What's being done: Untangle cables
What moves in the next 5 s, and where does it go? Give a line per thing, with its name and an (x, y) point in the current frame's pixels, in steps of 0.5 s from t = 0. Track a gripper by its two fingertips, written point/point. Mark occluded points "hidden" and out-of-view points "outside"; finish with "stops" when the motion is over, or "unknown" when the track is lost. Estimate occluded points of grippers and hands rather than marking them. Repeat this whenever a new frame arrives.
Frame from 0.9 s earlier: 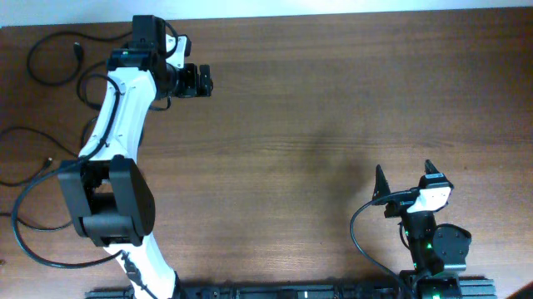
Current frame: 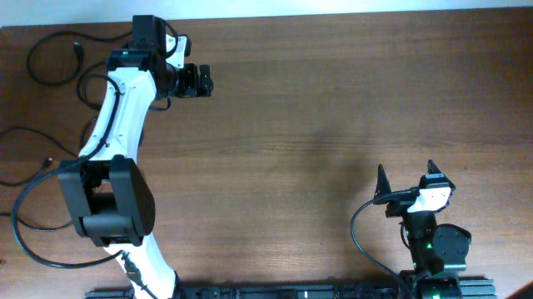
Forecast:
robot's left gripper: (176, 89)/(213, 86) (176, 89)/(213, 86) (176, 89)/(213, 86) (172, 129)/(211, 127) (153, 157)/(199, 164) (153, 159)/(201, 169) (148, 161)/(195, 167) (143, 175)/(186, 171) stops

